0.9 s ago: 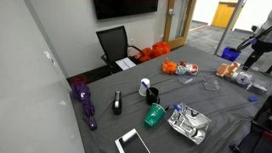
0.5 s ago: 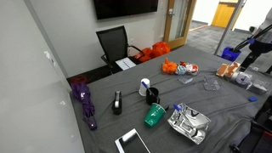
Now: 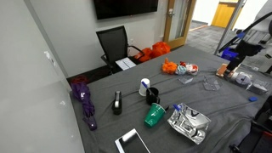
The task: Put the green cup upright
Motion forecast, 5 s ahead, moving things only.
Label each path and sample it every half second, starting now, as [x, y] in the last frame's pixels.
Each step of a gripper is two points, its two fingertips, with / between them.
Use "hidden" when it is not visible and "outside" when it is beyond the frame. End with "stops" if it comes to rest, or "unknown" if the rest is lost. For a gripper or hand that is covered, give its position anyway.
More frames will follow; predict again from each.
gripper: [231, 69]/[226, 74] [218, 70]/[214, 73] [216, 71]/[212, 73] [193, 79]/[186, 78] [178, 84]/[171, 85] [176, 93]/[170, 94] [176, 94]/[170, 95] [174, 100]/[168, 102] [170, 103]/[164, 105] [166, 106]/[160, 108] [162, 109]/[157, 111]

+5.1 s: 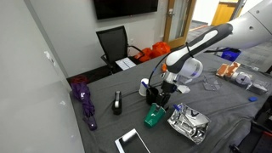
green plastic cup: [155, 115] [153, 117] [152, 117] [153, 117] [156, 115] [160, 113] [162, 111] [163, 109] [168, 109] [169, 108] [170, 108]
gripper: [161, 109]/[157, 111] [159, 110]/[158, 111] [159, 110]/[159, 110] [158, 110]/[158, 110] [162, 108]/[162, 108] [165, 107]/[165, 107] [165, 105]/[165, 106] [165, 105]/[165, 106] [172, 104]/[171, 104] [171, 102]/[170, 103] [169, 104]/[169, 104]

